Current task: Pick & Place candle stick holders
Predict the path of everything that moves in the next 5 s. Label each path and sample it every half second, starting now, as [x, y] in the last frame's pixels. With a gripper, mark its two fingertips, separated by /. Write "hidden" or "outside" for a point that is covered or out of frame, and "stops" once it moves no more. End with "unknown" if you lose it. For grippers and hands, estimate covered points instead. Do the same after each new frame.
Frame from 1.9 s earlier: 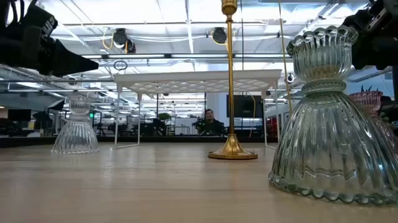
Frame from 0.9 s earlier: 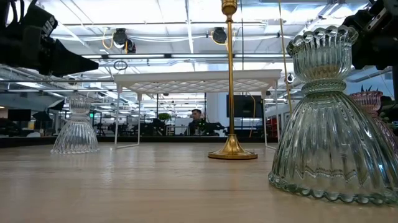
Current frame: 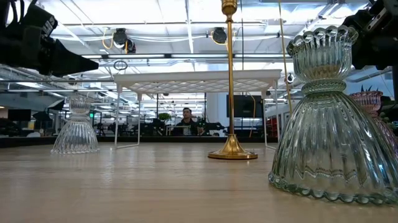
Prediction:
robot's left gripper: [99, 66]/[99, 65] [99, 66]/[99, 65] [99, 66]/[99, 65] [99, 66]/[99, 65] [99, 66]/[99, 65] [99, 66]/[99, 65] [98, 66]/[99, 66] [99, 64]/[99, 63] [99, 53]/[98, 52] [100, 45]/[97, 38] [100, 45]/[97, 39]
robot's right gripper: [311, 58]/[311, 58] [311, 58]/[311, 58] [311, 58]/[311, 58] [311, 58]/[311, 58] [311, 58]/[311, 58] [311, 58]/[311, 58] [310, 58]/[310, 58] [309, 34]/[307, 36] [310, 5]/[297, 17] [255, 14]/[244, 27] [226, 32]/[220, 42]

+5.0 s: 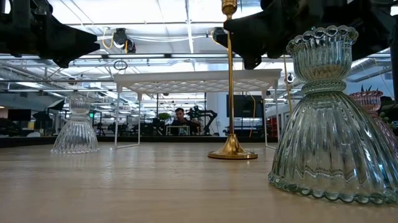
brass candlestick holder: [231, 81] [238, 52] [244, 24] [251, 29] [259, 42] [257, 42] [254, 42] stops
robot's left gripper: [100, 45]/[97, 39] [100, 45]/[97, 39] [100, 46]/[97, 40] [100, 45]/[97, 39] [100, 45]/[97, 39] [100, 45]/[97, 39] [100, 45]/[97, 39] [92, 49]/[81, 41] [48, 33]/[16, 19] [44, 32]/[11, 18] [60, 33]/[35, 21]
robot's right gripper: [226, 32]/[220, 42] [222, 27]/[221, 28] outside outside [256, 7]/[256, 7] [257, 12]/[256, 15] [257, 14]/[255, 21] [263, 11]/[259, 20] [276, 16]/[269, 28] [347, 3]/[317, 22] outside

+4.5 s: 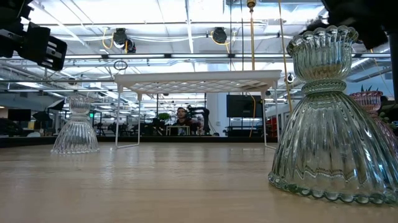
brass candlestick holder: hidden hidden hidden hidden hidden [5, 139] [72, 90] [155, 28] [207, 19] [222, 20] [223, 18]
robot's left gripper: [44, 32]/[11, 18] [60, 33]/[35, 21] [45, 23]/[11, 6] outside outside outside outside outside outside outside outside
robot's right gripper: [347, 3]/[317, 22] outside outside outside outside outside outside outside [212, 1]/[211, 15] outside/[211, 7] [213, 2]/[213, 2]

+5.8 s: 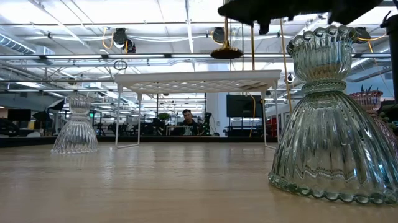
brass candlestick holder: [226, 17] [218, 29] [217, 33] [226, 51] [241, 91] [256, 127] [266, 149] [266, 149] [254, 147] [236, 111] [239, 31]
robot's left gripper: outside outside outside outside outside outside [152, 13]/[148, 11] stops
robot's right gripper: [220, 12]/[220, 12] [212, 40]/[212, 40] [212, 46]/[214, 47] [217, 40]/[220, 45] [252, 12]/[250, 19] [245, 31]/[243, 34] [260, 59]/[246, 63] [280, 107]/[259, 108] [267, 148]/[246, 140] [250, 140]/[249, 140] [222, 20]/[222, 21]

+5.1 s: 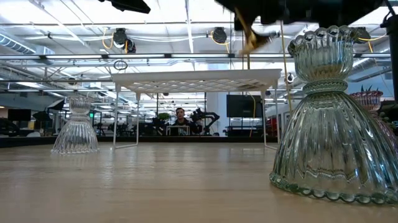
brass candlestick holder: [239, 15] [216, 20] [207, 31] [204, 32] [195, 33] [191, 34] [193, 34] [197, 33] stops
robot's left gripper: [150, 12]/[146, 10] [150, 11]/[147, 9] [150, 12]/[146, 10] [151, 11]/[147, 8] [150, 12]/[147, 9] [151, 18]/[150, 15] [169, 23]/[170, 20] [191, 30]/[193, 27] [193, 26]/[195, 23] [205, 25]/[206, 22] [206, 26]/[206, 25]
robot's right gripper: outside [204, 20]/[204, 21] [203, 37]/[203, 37] [203, 40]/[203, 40] [188, 41]/[189, 42] [189, 47]/[189, 47] [188, 45]/[189, 45] stops

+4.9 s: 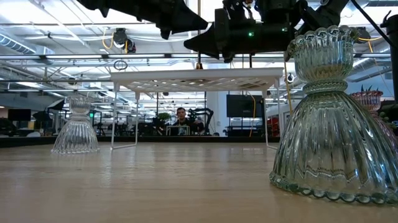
brass candlestick holder: [199, 31] [199, 30] [201, 28] [207, 32] [213, 40] [214, 40] [220, 40] stops
robot's left gripper: [206, 25]/[206, 25] [206, 26]/[206, 26] [206, 22]/[206, 22] [214, 23]/[214, 23] [219, 39]/[219, 39] [217, 44]/[218, 43] [216, 45]/[219, 41] [216, 45]/[219, 41] [201, 30]/[204, 25] [188, 10]/[190, 4] [187, 11]/[189, 5]
robot's right gripper: [188, 44]/[189, 45] [191, 38]/[193, 41] [216, 41]/[218, 44] [244, 33]/[244, 37] [253, 41]/[252, 45] [263, 30]/[260, 35] [321, 11]/[294, 26] outside/[379, 25] outside outside outside

